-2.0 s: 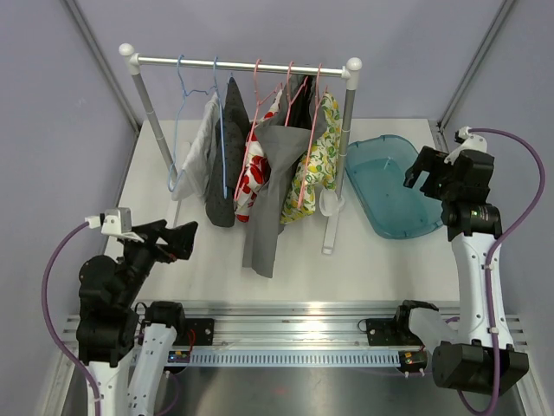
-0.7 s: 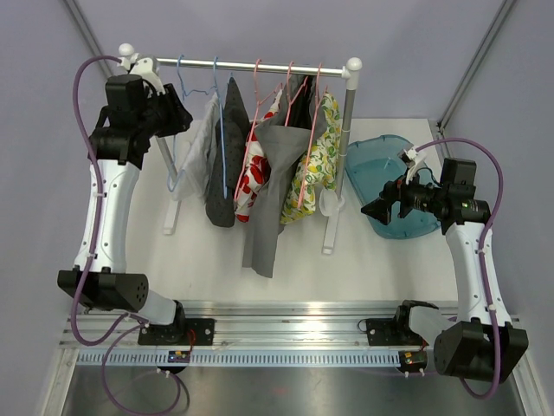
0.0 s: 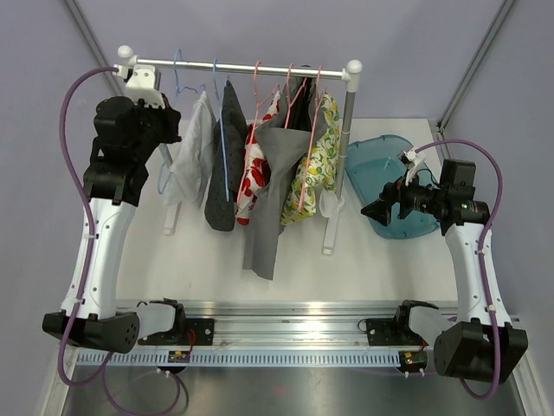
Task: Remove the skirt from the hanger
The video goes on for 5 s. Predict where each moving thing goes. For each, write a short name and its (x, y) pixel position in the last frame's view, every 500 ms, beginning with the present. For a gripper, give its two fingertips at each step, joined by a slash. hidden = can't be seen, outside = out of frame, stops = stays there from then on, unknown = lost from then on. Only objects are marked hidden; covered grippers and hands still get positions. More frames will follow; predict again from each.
white skirt: (191, 154) (188, 152) (178, 182) (212, 200) (272, 197) (302, 198) (307, 201) (328, 195) (334, 180) (383, 168) (409, 165)
blue wire hanger: (181, 124) (167, 131) (147, 165) (188, 155) (280, 147) (322, 140) (327, 134) (317, 136) (299, 145) (280, 146) (249, 144)
robot's left gripper: (178, 113)/(179, 113) (169, 128)/(170, 128) (140, 182)/(141, 183) (172, 152)/(172, 152) (288, 136)/(288, 137) (315, 137)/(315, 137) (317, 130)/(317, 130) (301, 130)/(301, 130) (284, 139)/(285, 139) (275, 141)/(275, 142) (239, 138)/(240, 138)
robot's right gripper: (362, 210)/(379, 196) (362, 211)/(379, 195) (364, 215)/(378, 194) (371, 202)/(384, 172) (372, 212)/(380, 177) (371, 179)/(387, 158) (360, 167)/(365, 157) (381, 153)/(381, 153) (388, 141)/(388, 141) (419, 107)/(419, 107) (449, 112)/(449, 112)

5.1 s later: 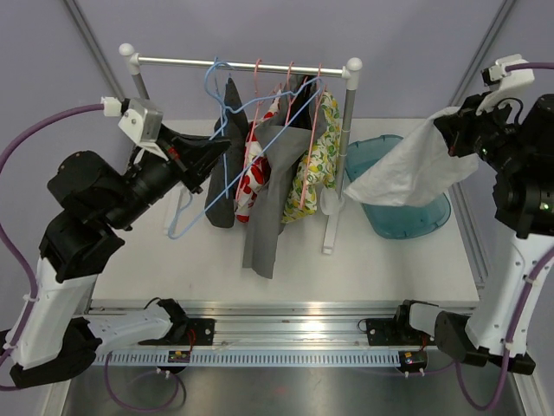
white skirt: (415, 165) (402, 178) (400, 194) stops
blue wire hanger: (240, 144) (192, 156) (160, 170) (162, 156) (172, 126) (165, 118) (164, 120) (162, 120) (157, 120) stops
robot's left gripper: (229, 139)/(229, 140) (180, 159)/(181, 159) (142, 166)/(143, 166) (162, 153)/(163, 153) (168, 118)/(169, 118) (158, 111)/(159, 111) (143, 118)/(169, 111) (168, 129)/(199, 131) (212, 133)/(228, 133) (216, 125)/(217, 125) (220, 120)/(224, 122)
robot's right gripper: (440, 119)/(440, 119) (426, 141)/(426, 141) (393, 174)/(416, 169) (375, 193)/(396, 181) (367, 204)/(384, 186) (367, 206)/(382, 187) stops

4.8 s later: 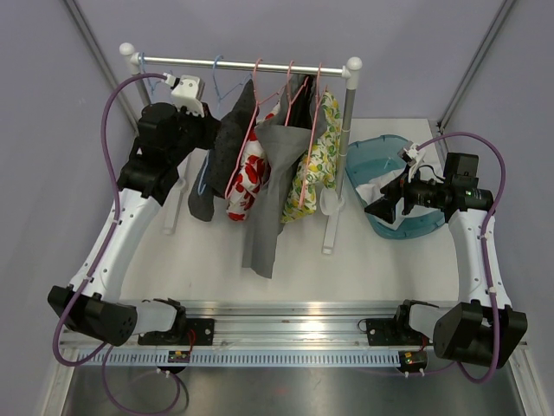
blue wire hanger: (156, 120) (158, 118) (157, 118) (159, 118) (155, 118) (158, 118) (156, 118) (157, 119) (158, 120) (166, 113) (164, 111)
dark gray polka-dot skirt: (223, 151) (232, 142) (229, 152) (218, 168) (230, 151) (231, 149) (228, 144) (212, 144) (178, 192) (220, 186) (248, 179)
blue wire hanger: (220, 123) (227, 119) (227, 119) (218, 122) (224, 123) (225, 122) (219, 120) (195, 124) (140, 169) (184, 141) (215, 125)
robot's left gripper: (217, 122)/(220, 122) (224, 120)/(225, 121) (222, 119)/(223, 120) (217, 116)/(218, 116) (221, 122)/(222, 122) (220, 120)/(233, 124) (220, 123)/(220, 123) (196, 120)/(196, 120) (152, 185)/(153, 185) (182, 174)/(182, 175) (217, 149)/(217, 150)
robot's right gripper: (366, 208)/(380, 191) (366, 208)/(380, 191) (366, 208)/(380, 191) (366, 208)/(380, 191) (366, 208)/(380, 191) (366, 208)/(380, 191) (366, 208)/(380, 191) (366, 209)/(380, 191) (367, 208)/(382, 188) (352, 208)/(359, 176) (295, 192)/(295, 156)

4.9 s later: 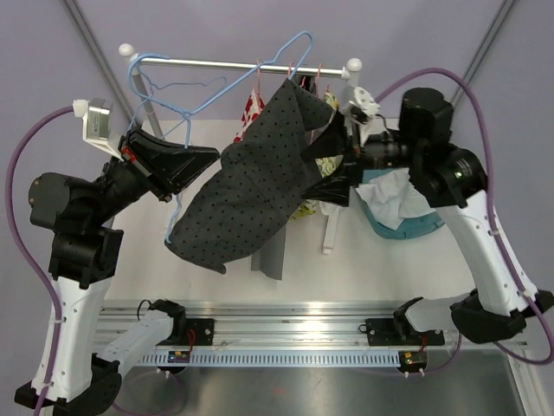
dark gray polka-dot skirt: (250, 179) (232, 179) (249, 180) (291, 159) (320, 145) (352, 154) (431, 179) (433, 182) (406, 173) (435, 149) (408, 161)
blue wire hanger: (216, 126) (207, 123) (208, 136) (202, 156) (198, 169) (181, 171) (161, 164) (155, 166) (153, 175) (156, 179) (159, 180)
robot's left gripper: (217, 150)/(217, 150) (217, 151)/(217, 152) (210, 161)/(210, 162) (198, 173)/(198, 173) (186, 174)/(187, 175) (166, 181)/(167, 181) (154, 176)/(154, 177) (145, 181)/(145, 181) (146, 189)/(147, 189) (149, 190)/(150, 190) (151, 190)/(152, 191)
robot's right gripper: (301, 192)/(301, 156) (258, 167)/(263, 153) (287, 138)/(287, 138) (409, 99)/(409, 99) (425, 96)/(425, 96) (465, 83)/(465, 83) (510, 84)/(510, 84) (470, 82)/(470, 82) (475, 75)/(475, 75) (501, 33)/(501, 33) (433, 84)/(433, 84)

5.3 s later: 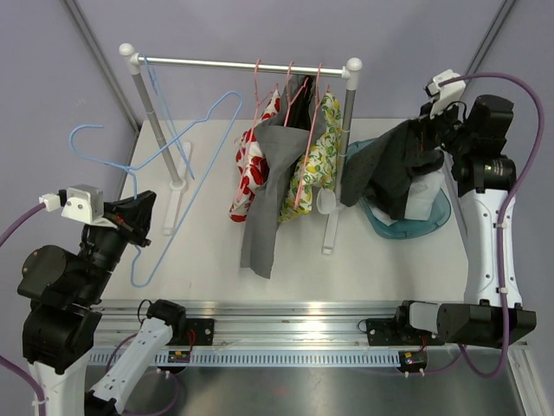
dark gray polka-dot skirt: (392, 168) (381, 182) stops
blue wire hanger: (160, 180) (166, 183) (167, 183) (179, 154) (190, 121) (193, 105) (187, 120) stops
robot's left gripper: (153, 191)/(154, 191) (158, 194)/(159, 194) (160, 199)/(161, 199) (171, 162)/(172, 162) (181, 117)/(181, 117) (187, 104)/(188, 104) (185, 128)/(187, 128) (165, 125)/(194, 125) (192, 136)/(224, 145) (241, 142)/(262, 151) (251, 136)/(252, 136)
robot's right gripper: (410, 123)/(410, 123) (395, 187)/(395, 187) (386, 189)/(410, 178) (377, 188)/(401, 175) (370, 196)/(392, 184) (369, 197)/(390, 184) (369, 197)/(389, 185) (369, 198)/(389, 185) (367, 202)/(386, 187) stops

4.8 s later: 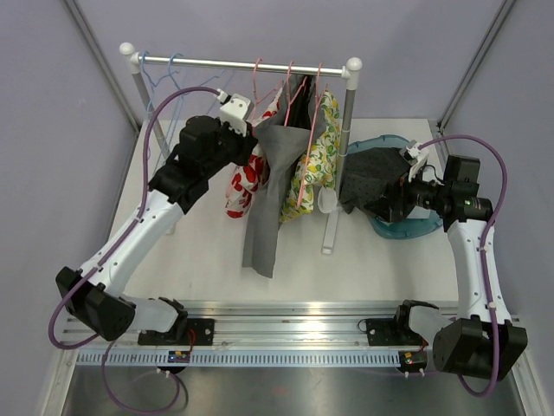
white skirt with red flowers: (251, 160) (248, 148) (229, 159) (216, 194) (208, 230) (202, 245) (209, 237) (253, 198) (317, 215) (336, 245) (321, 231)
pink wire hanger: (254, 127) (244, 117) (215, 136) (197, 168) (188, 195) (186, 198) (188, 199) (189, 199) (193, 195) (195, 190) (196, 189)
robot's left gripper: (253, 138)/(257, 140) (240, 129)/(241, 129) (214, 132)/(215, 132) (190, 190)/(191, 190) (190, 209)/(191, 209) (188, 212)/(189, 212) (189, 212)/(189, 212) (194, 211)/(194, 212) (193, 208)/(194, 208) (194, 204)/(195, 204) (195, 202)/(195, 202)
robot's right gripper: (365, 205)/(383, 189) (365, 205)/(382, 189) (371, 205)/(389, 183) (305, 221)/(306, 185) (234, 207)/(243, 173) (224, 229)/(230, 201) (222, 204)/(222, 204) (270, 150)/(270, 150) (365, 158)/(365, 158) (331, 195)/(331, 195) (349, 162)/(349, 162)

